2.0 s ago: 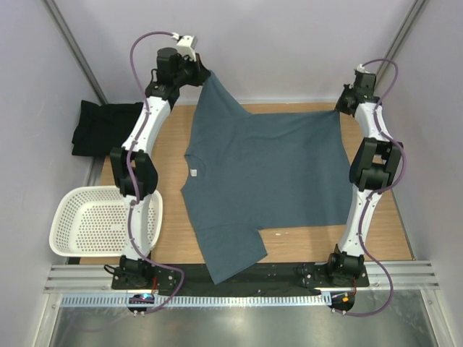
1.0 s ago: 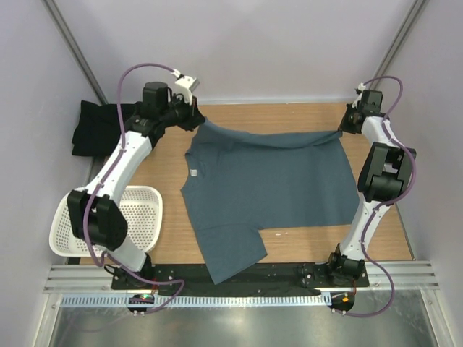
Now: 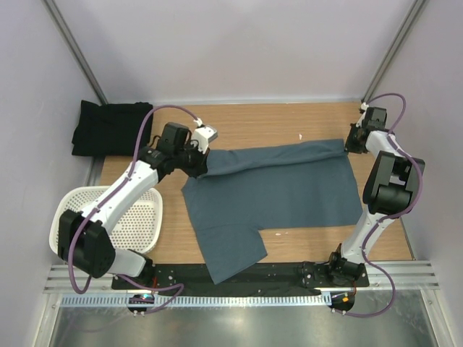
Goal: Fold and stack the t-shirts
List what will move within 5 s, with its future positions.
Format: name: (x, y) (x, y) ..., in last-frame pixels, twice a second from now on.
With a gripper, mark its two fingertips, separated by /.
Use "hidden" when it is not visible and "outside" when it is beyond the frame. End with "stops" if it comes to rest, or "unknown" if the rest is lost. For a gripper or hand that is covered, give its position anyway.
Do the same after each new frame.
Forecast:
robot's left gripper: (207, 171)/(207, 171) (201, 181)/(201, 181) (199, 185)/(199, 185) (203, 190)/(203, 190) (203, 190)/(203, 190) (201, 190)/(201, 190) (198, 188)/(204, 193) (195, 165)/(213, 173) (214, 176)/(229, 177) (224, 177)/(234, 177) (231, 179)/(233, 179)
robot's right gripper: (347, 150)/(347, 150) (347, 153)/(347, 153) (347, 158)/(347, 158) (348, 163)/(348, 163) (351, 159)/(351, 159) (352, 164)/(352, 164) (348, 162)/(360, 166) (335, 137)/(358, 142) (280, 144)/(301, 147) (268, 152)/(288, 156) (267, 152)/(287, 156)

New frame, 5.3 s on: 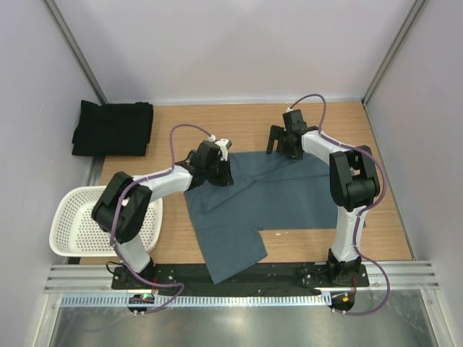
robot's left gripper: (233, 182)/(233, 182) (234, 190)/(239, 192) (223, 179)/(231, 180) (225, 184)/(232, 184) (228, 184)/(231, 184) (222, 183)/(231, 183) (227, 186)/(228, 186) (231, 190)/(232, 190) (245, 208)/(245, 208) (230, 189)/(249, 197) (223, 194)/(234, 197)
robot's right gripper: (268, 153)/(288, 157) (269, 153)/(289, 157) (270, 153)/(290, 156) (270, 155)/(290, 157) (269, 155)/(288, 158) (268, 155)/(288, 158) (269, 155)/(288, 158) (271, 156)/(291, 159) (273, 159)/(294, 163) stops

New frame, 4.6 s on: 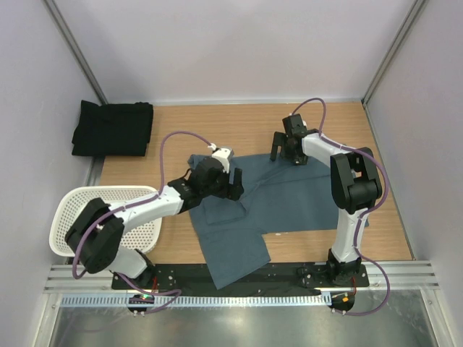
robot's left gripper: (225, 185)/(243, 191) (226, 194)/(237, 198) (237, 199)/(254, 207) (228, 180)/(249, 185) (194, 161)/(210, 155) (189, 160)/(203, 149) (193, 154)/(199, 149) (199, 158)/(199, 158) (190, 154)/(190, 154) (184, 159)/(195, 153) (186, 157)/(198, 149)
robot's right gripper: (274, 160)/(295, 163) (275, 161)/(296, 164) (275, 161)/(296, 164) (275, 161)/(296, 164) (267, 150)/(288, 153) (264, 153)/(285, 155) (273, 165)/(295, 167) (281, 170)/(303, 173) (284, 173)/(306, 176) stops

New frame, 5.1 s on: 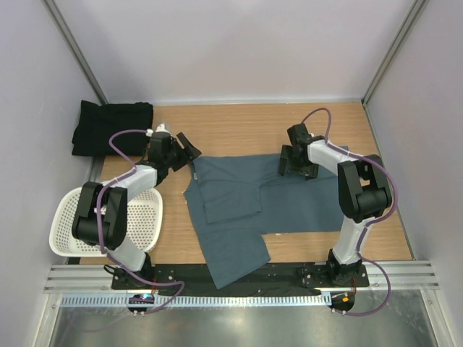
robot's left gripper: (188, 160)/(200, 152) (194, 169)/(202, 163) (198, 164)/(199, 163) (197, 165)/(197, 165) (199, 164)/(199, 164) (199, 164)/(199, 164) (200, 163)/(200, 163) (200, 163)/(200, 163) (198, 168)/(198, 168) (191, 168)/(197, 164) (189, 166)/(198, 160)
robot's right gripper: (284, 175)/(306, 178) (271, 172)/(294, 175) (246, 204)/(266, 204) (215, 215)/(232, 209) (204, 224)/(216, 215) (212, 218)/(213, 217) (216, 217)/(216, 217) (224, 222)/(224, 222) (224, 228)/(224, 228) (226, 232)/(226, 231) (229, 234)/(230, 234)

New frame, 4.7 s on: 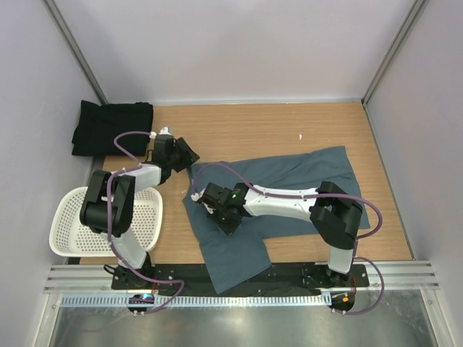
blue-gray t-shirt: (268, 207) (268, 208) (268, 209) (268, 208) (268, 207) (268, 207) (262, 203) (250, 198) stops
robot's left gripper: (190, 162)/(198, 157) (188, 166)/(197, 159) (188, 163)/(195, 158) (180, 159)/(189, 154) (188, 163)/(196, 158) (193, 177)/(198, 172) (192, 169)/(198, 164) (182, 161)/(188, 157) (215, 138)/(226, 135) (218, 163)/(230, 160) (212, 182)/(223, 179)
robot's right gripper: (228, 233)/(228, 233) (230, 235)/(230, 234) (228, 240)/(228, 240) (223, 212)/(234, 205) (288, 151)/(303, 155) (311, 164)/(324, 170) (326, 170)/(340, 177) (327, 152)/(341, 160) (327, 161)/(331, 163) (337, 160)/(350, 171) (334, 172)/(341, 179)

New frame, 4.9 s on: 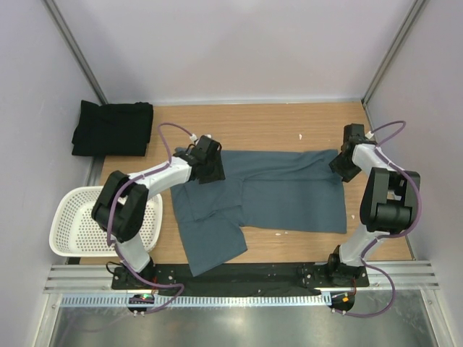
robot's left gripper: (212, 180)/(223, 178) (211, 183)/(222, 181) (212, 186)/(222, 185) (210, 190)/(220, 189) (220, 189)/(231, 190) (220, 194)/(230, 196) (220, 198)/(229, 200) (225, 201)/(230, 202) (243, 196)/(251, 198) (243, 207)/(250, 209) (247, 207)/(248, 207)
robot's right gripper: (335, 172)/(343, 180) (336, 175)/(337, 176) (347, 170)/(347, 170) (338, 187)/(347, 191) (346, 175)/(354, 181) (337, 186)/(346, 195) (346, 185)/(347, 185) (354, 176)/(354, 176) (356, 180)/(356, 180) stops

